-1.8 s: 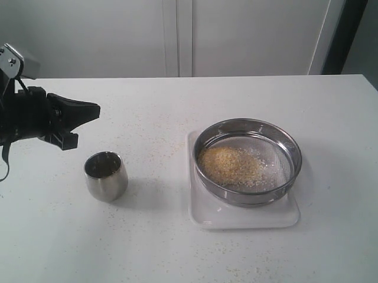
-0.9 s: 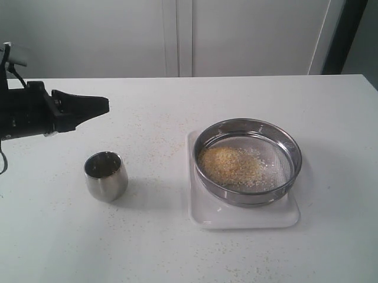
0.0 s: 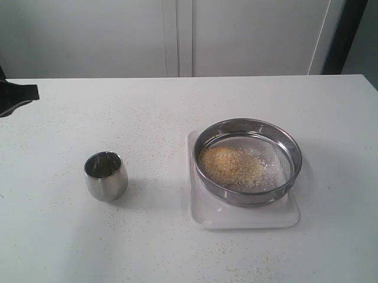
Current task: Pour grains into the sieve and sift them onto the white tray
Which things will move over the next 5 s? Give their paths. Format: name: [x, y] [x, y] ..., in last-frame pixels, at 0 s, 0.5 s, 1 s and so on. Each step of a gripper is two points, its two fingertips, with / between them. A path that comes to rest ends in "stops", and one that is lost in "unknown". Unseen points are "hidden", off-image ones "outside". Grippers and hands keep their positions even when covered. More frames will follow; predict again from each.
robot's left gripper: [31, 94]/[33, 93] [26, 86]/[29, 85] [35, 87]/[37, 87] [12, 78]/[15, 78] outside [1, 173]/[4, 173] outside outside outside outside outside

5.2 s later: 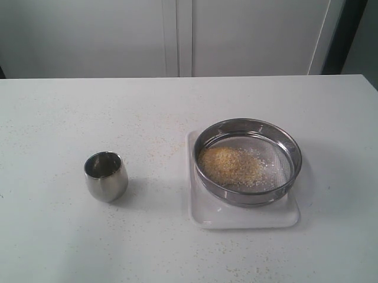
robot's right gripper: outside outside outside outside outside outside [365, 132]/[365, 132] [323, 139]/[323, 139] [310, 139]/[310, 139] [298, 138]/[300, 138] [290, 156]/[306, 158]

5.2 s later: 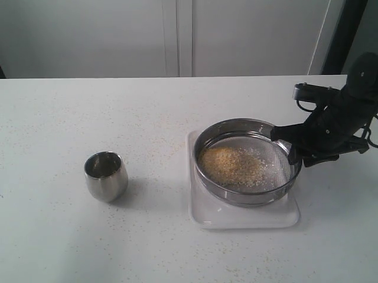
round metal sieve: [247, 162] [249, 163] [251, 164] [251, 162] [250, 160] [245, 155] [252, 162] [255, 162] [244, 150] [241, 149] [250, 169]
robot's right gripper: [289, 162]/[305, 164] [288, 168]/[303, 171] [293, 169]/[297, 170] [298, 178]/[303, 179] [291, 157]/[295, 158] [284, 155]/[287, 156] [293, 158]/[296, 158] [292, 146]/[294, 147] [285, 165]/[287, 166] [295, 163]/[297, 163] [284, 159]/[286, 160]

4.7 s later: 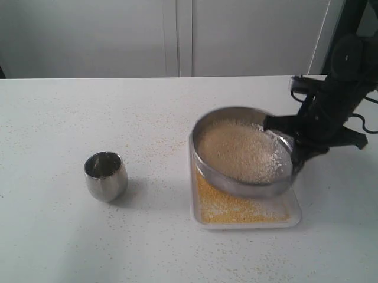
round metal sieve: [246, 152] [252, 180] [252, 165] [252, 162] [244, 156] [250, 157] [242, 159] [236, 159] [239, 164] [250, 154] [249, 162]
robot's right gripper: [295, 163]/[298, 163] [300, 181]/[303, 181] [283, 150]/[286, 150] [288, 157]/[291, 157] [297, 174]/[299, 174] [299, 160]/[301, 161] [286, 155]/[289, 155] [282, 166]/[284, 167] [286, 169]/[288, 169] [296, 160]/[299, 160] [276, 151]/[278, 151]

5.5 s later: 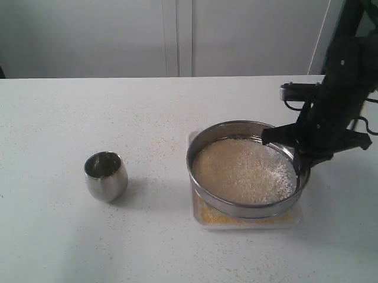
round metal sieve: [248, 169] [246, 146] [237, 147] [242, 152] [244, 158] [247, 159] [250, 151] [244, 142] [229, 130] [203, 113] [173, 100]
robot's right gripper: [296, 167]/[298, 168] [292, 153]/[295, 153] [281, 157]/[284, 158] [294, 159]/[296, 159] [289, 167]/[291, 167] [294, 161]/[297, 162] [300, 156]/[302, 156] [294, 145]/[296, 145] [274, 134]/[276, 135] [241, 123]/[243, 123] [214, 111]/[216, 112]

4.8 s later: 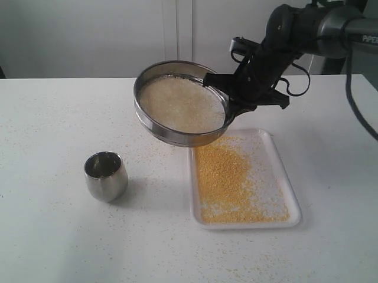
round metal sieve: [184, 103] [158, 100] [145, 103] [144, 109] [139, 117] [134, 123] [138, 125] [138, 131] [139, 134] stops
robot's right gripper: [225, 114]/[227, 115] [195, 111]/[197, 112] [187, 113]/[189, 114] [188, 114]/[190, 114] [177, 116]/[178, 116] [178, 122]/[180, 122] [181, 127]/[183, 127] [179, 129]/[184, 129] [174, 126]/[186, 127] [174, 120]/[186, 122] [175, 105]/[192, 107]

